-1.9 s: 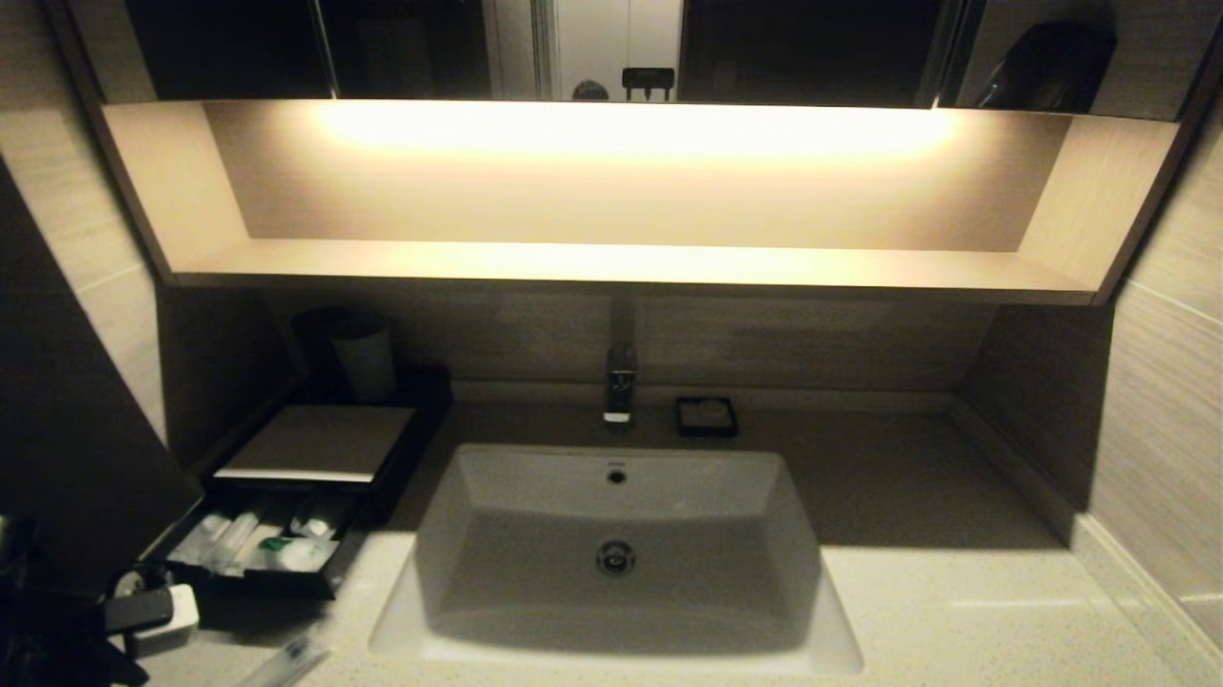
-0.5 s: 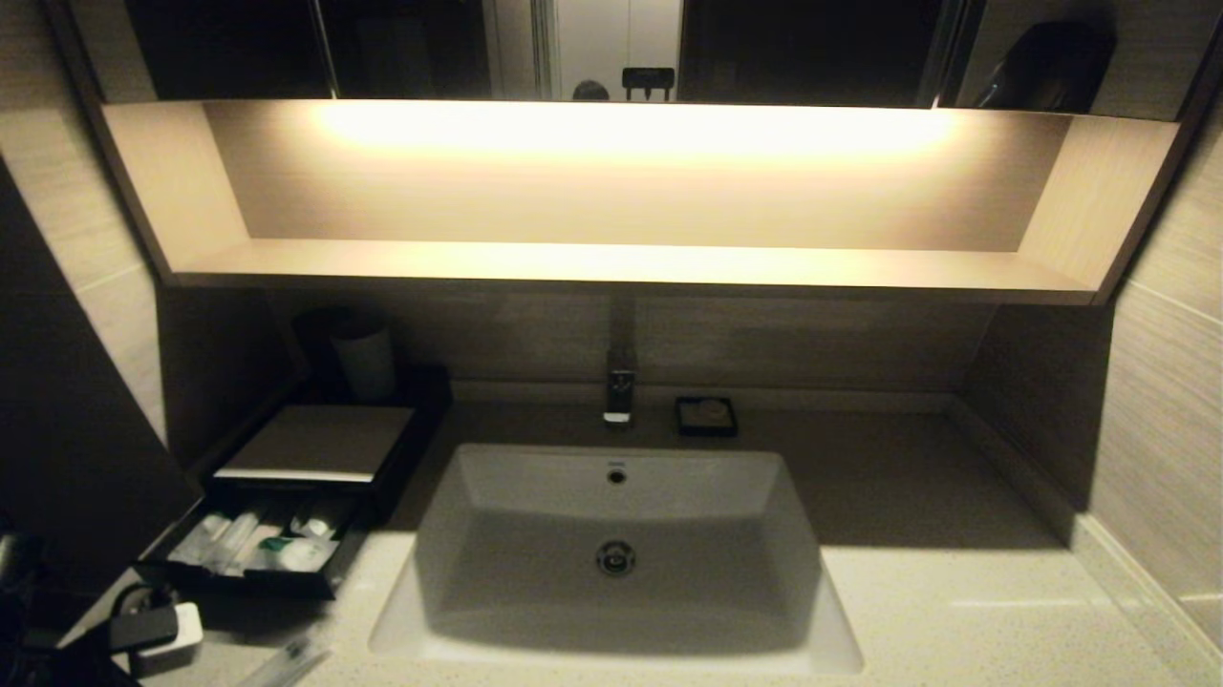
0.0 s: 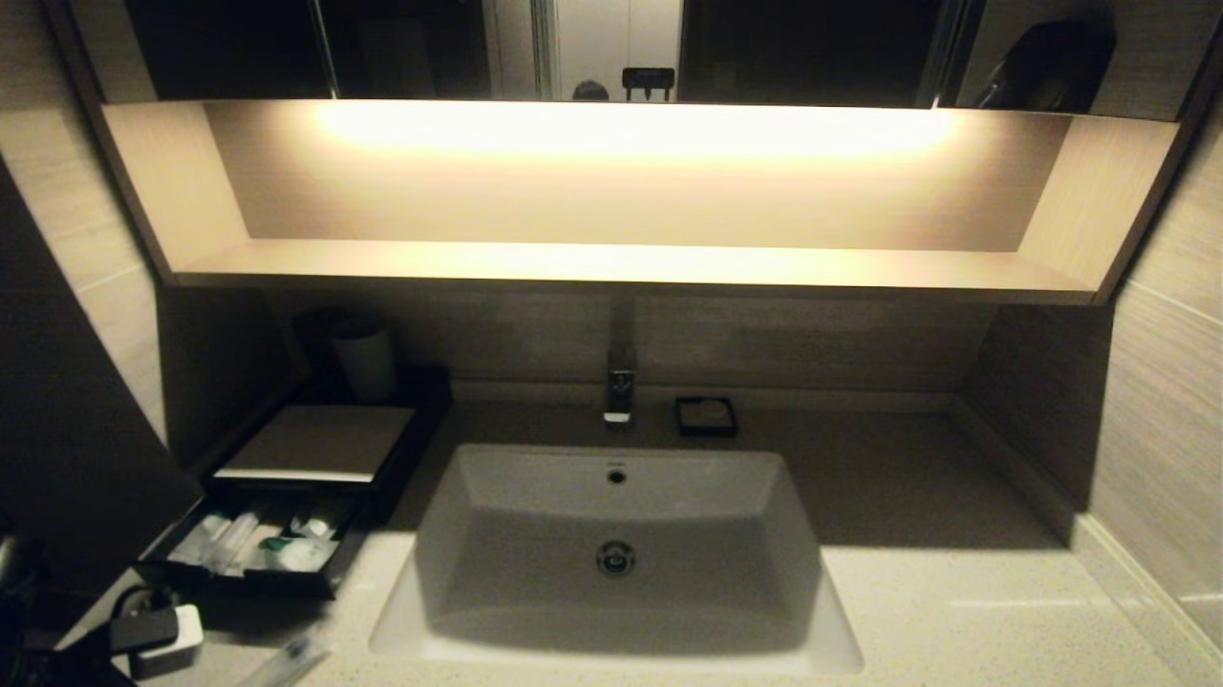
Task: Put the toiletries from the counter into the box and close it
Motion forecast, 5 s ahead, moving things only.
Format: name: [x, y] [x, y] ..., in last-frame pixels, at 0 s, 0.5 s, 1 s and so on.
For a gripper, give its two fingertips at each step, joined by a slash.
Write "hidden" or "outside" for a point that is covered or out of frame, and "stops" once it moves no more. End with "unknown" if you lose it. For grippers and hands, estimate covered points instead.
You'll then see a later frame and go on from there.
toothbrush in clear wrapper: [273, 670] [273, 670] [275, 674] [272, 677] [269, 681] [259, 676] [241, 660] [193, 607] [115, 555] [54, 541] [115, 553]
robot's left gripper: outside outside outside outside outside outside outside outside [33, 597]/[40, 599] [2, 627]/[12, 626] [69, 655]/[78, 654]

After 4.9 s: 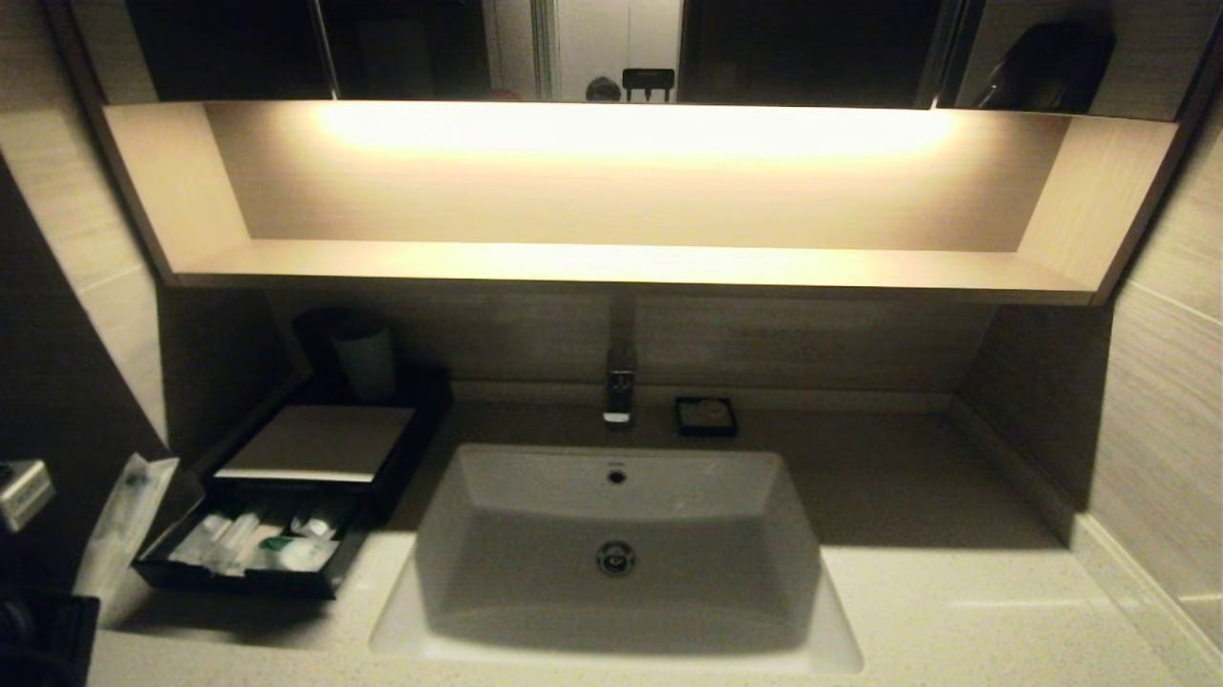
toothbrush in clear wrapper: [113, 553] [127, 553] [88, 553] [99, 563] [109, 573] [126, 578] [147, 570] [161, 564] [174, 558] [186, 553] [196, 549]
robot's left gripper: [62, 654]/[72, 652] [82, 621]/[91, 621] [21, 600]/[29, 602] [23, 605]/[31, 606] [57, 595]/[64, 597] [88, 600]/[95, 601] [114, 587]/[121, 588] [130, 579]/[137, 580] [147, 570]/[153, 572] [166, 563]/[172, 564] [178, 557]/[184, 558]

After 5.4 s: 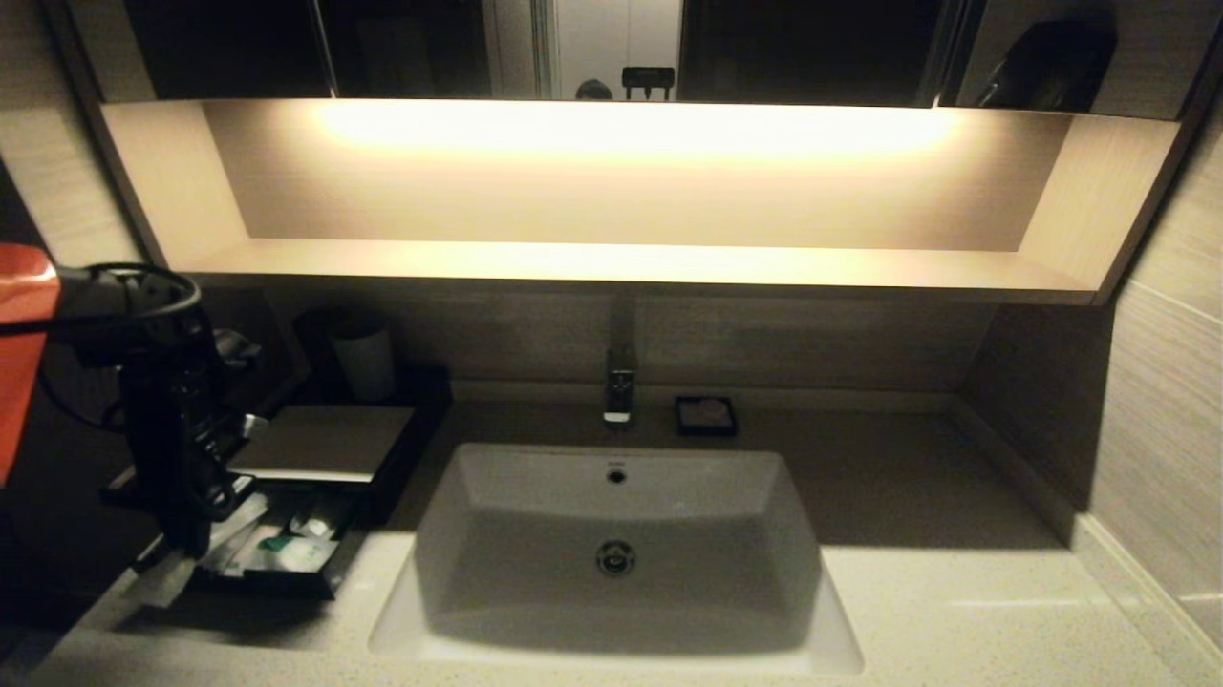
toothbrush in clear wrapper: [201, 548] [208, 545] [212, 541] [220, 537] [226, 536] stops
robot's left gripper: [188, 555]/[194, 556] [201, 550]/[206, 551] [212, 543]/[217, 544] [224, 533]/[230, 534] [232, 528]/[237, 528] [238, 520]/[243, 521] [214, 514]/[272, 520] [191, 502]/[275, 509] [179, 494]/[227, 496] [153, 558]/[156, 558] [142, 616]/[145, 616]

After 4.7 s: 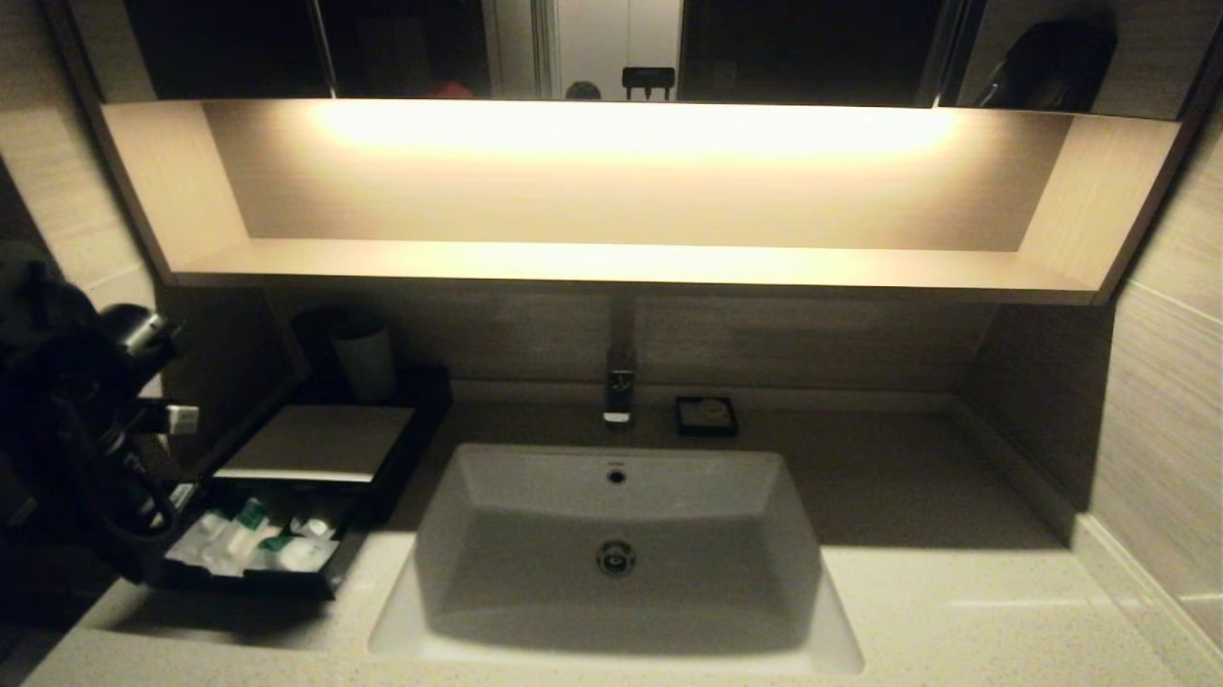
toothbrush in clear wrapper: [231, 538] [231, 538] [231, 538] [231, 538] [231, 538] [231, 538] [232, 536] [233, 534] [239, 525] [246, 516] hidden
black box drawer: [260, 542] [260, 542] [260, 542] [260, 542] [260, 542] [260, 542] [261, 540] [262, 538] [268, 529] [275, 520] [283, 509]
robot's left gripper: [139, 580]/[143, 580] [149, 624]/[152, 624] [170, 638]/[173, 638] [188, 632]/[191, 632] [198, 623]/[201, 623] [207, 611]/[210, 611] [213, 604]/[215, 604] [217, 595]/[220, 595] [221, 583]/[224, 583] [227, 572]/[229, 572] [234, 557]/[236, 557]

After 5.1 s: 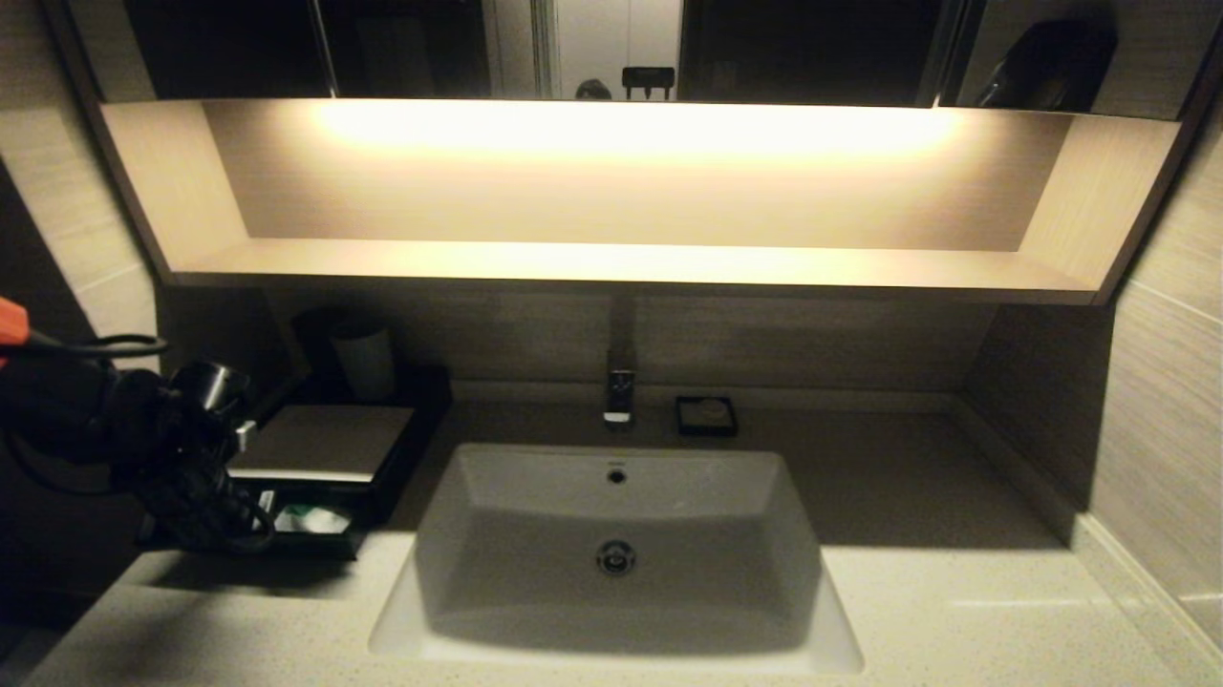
black box drawer: [285, 506] [293, 492] [300, 481] [304, 476] stops
robot's left gripper: [235, 553]/[238, 553] [242, 536]/[245, 536] [249, 524]/[251, 524] [256, 513]/[258, 513] [261, 505]/[263, 505] [256, 508]/[259, 508] [232, 543]/[234, 542] [180, 561]/[183, 560] [112, 580]/[116, 579] [35, 667]/[39, 667] outside

